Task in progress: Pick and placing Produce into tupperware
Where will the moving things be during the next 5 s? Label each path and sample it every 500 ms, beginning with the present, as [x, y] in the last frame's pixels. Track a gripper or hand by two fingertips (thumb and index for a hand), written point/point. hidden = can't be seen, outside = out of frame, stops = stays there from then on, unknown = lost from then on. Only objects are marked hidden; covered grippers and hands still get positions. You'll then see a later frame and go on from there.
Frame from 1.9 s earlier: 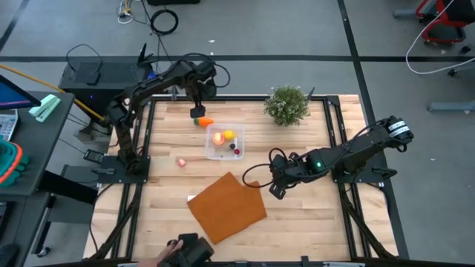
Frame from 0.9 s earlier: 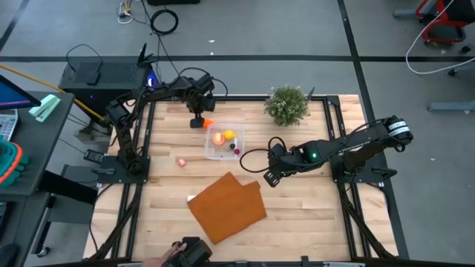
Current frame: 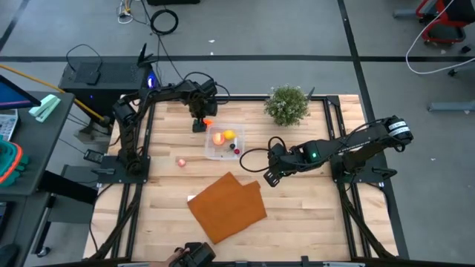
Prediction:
orange toy carrot: [203, 122] [203, 122] [202, 123] [204, 120] [208, 114] [213, 112] [220, 129] [225, 138] [220, 145] [221, 148] [224, 148]
human hand: [188, 250]/[180, 251] [189, 251]/[182, 253] [190, 252]/[182, 254] [192, 252]/[184, 255] [196, 251]/[188, 255] [199, 251]/[191, 254] outside outside outside outside outside
robot's left gripper: [204, 118]/[204, 131] [205, 121]/[205, 133] [204, 124]/[204, 132] [202, 124]/[202, 131] [205, 109]/[206, 116] [214, 110]/[215, 118] [222, 126]/[222, 134] [227, 135]/[227, 144] [222, 143]/[222, 150] stops
robot's right gripper: [269, 170]/[274, 166] [268, 170]/[273, 166] [268, 170]/[273, 166] [268, 170]/[273, 166] [268, 170]/[273, 166] [269, 170]/[274, 166] [276, 166]/[281, 161] [286, 155]/[291, 150] stops

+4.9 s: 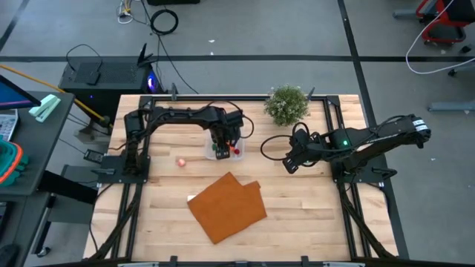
robot's left gripper: [225, 144]/[226, 152] [226, 145]/[226, 152] [225, 146]/[225, 154] [225, 144]/[226, 153] [222, 138]/[222, 147] [208, 136]/[209, 145] [215, 132]/[217, 141] [185, 152]/[187, 160] [178, 155]/[179, 163] [178, 154]/[182, 165] [176, 156]/[185, 164]

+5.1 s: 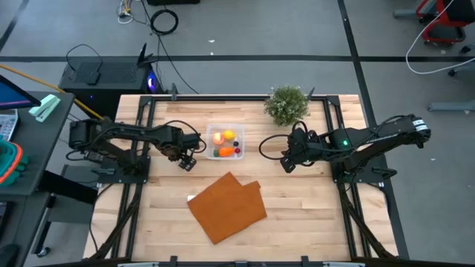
robot's left gripper: [175, 157]/[185, 164] [181, 159]/[191, 165] [180, 160]/[189, 165] [180, 162]/[189, 168] [182, 163]/[187, 167] [183, 164]/[187, 167] [190, 154]/[195, 158] [204, 137]/[208, 140] [209, 141]/[213, 145] [220, 132]/[224, 136] [225, 136]/[229, 140]

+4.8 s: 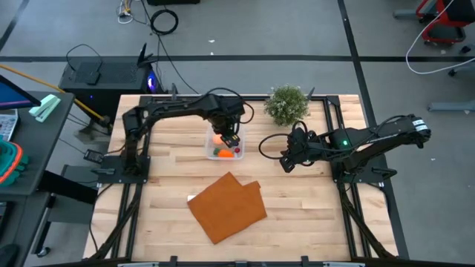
robot's left gripper: [225, 135]/[228, 139] [227, 136]/[230, 140] [228, 138]/[232, 142] [228, 138]/[231, 142] [227, 140]/[230, 145] [226, 143]/[229, 148] [226, 142]/[230, 149] [227, 136]/[233, 144] [238, 126]/[242, 132] [244, 122]/[245, 128] [246, 118]/[247, 123]
robot's right gripper: [281, 152]/[286, 148] [281, 152]/[286, 147] [281, 152]/[286, 147] [281, 152]/[286, 147] [281, 152]/[286, 147] [281, 152]/[286, 147] [281, 152]/[286, 147] [281, 152]/[286, 147] [288, 150]/[293, 145] [301, 151]/[301, 147] [301, 156]/[301, 156]

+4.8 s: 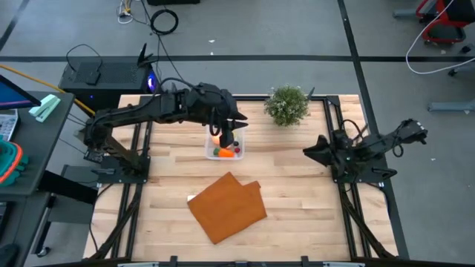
robot's left gripper: [245, 118]/[246, 124] [251, 122]/[251, 127] [253, 129]/[253, 131] [253, 130]/[253, 131] [251, 131]/[251, 132] [249, 128]/[249, 128] [262, 124]/[262, 124] [246, 114]/[246, 114] [215, 115]/[215, 115] [187, 118]/[187, 118] [181, 124]/[181, 124]

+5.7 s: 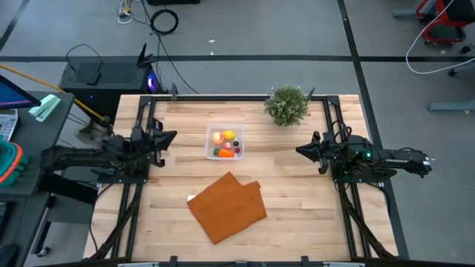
robot's left gripper: [177, 131]/[177, 131] [179, 139]/[179, 139] [174, 140]/[174, 140] [183, 148]/[183, 148] [184, 156]/[184, 156] stops

